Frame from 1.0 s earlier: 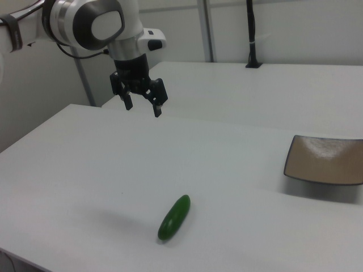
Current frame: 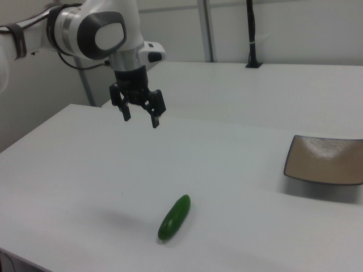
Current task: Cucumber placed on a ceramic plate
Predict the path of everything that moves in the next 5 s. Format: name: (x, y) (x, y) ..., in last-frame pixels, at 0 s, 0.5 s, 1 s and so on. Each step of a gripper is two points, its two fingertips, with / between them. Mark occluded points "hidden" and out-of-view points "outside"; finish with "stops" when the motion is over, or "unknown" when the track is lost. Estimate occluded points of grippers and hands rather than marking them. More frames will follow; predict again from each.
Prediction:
green cucumber: (174, 218) (174, 218) (174, 218) (174, 218) (174, 218) (174, 218) (174, 218) (175, 206) (178, 186) (180, 166) (217, 161)
gripper: (156, 126)/(130, 120) (160, 148)/(133, 143) (168, 177)/(140, 172) (179, 200)/(152, 195) (189, 211)/(162, 207) (190, 218)/(163, 213) (185, 222)/(168, 220) (186, 219)/(172, 217) (187, 187)/(173, 185) (188, 172)/(174, 170) (221, 164)/(206, 162)

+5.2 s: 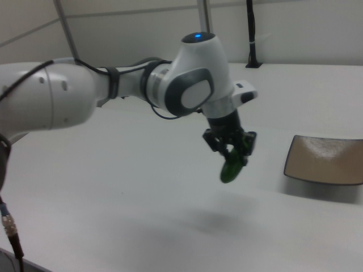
green cucumber: (235, 159) (274, 155) (302, 151) (313, 145) (322, 142) (322, 149) (322, 155) (329, 157) (335, 158) (334, 158) (329, 157)
gripper: (243, 164)/(228, 162) (290, 163)/(275, 163) (319, 151)/(304, 151) (329, 147)/(314, 148) (332, 146)/(317, 147) (336, 145)/(310, 147) (334, 129)/(305, 131) (288, 118)/(257, 117) (207, 115)/(181, 107) (151, 116)/(127, 110) (151, 117)/(127, 111)

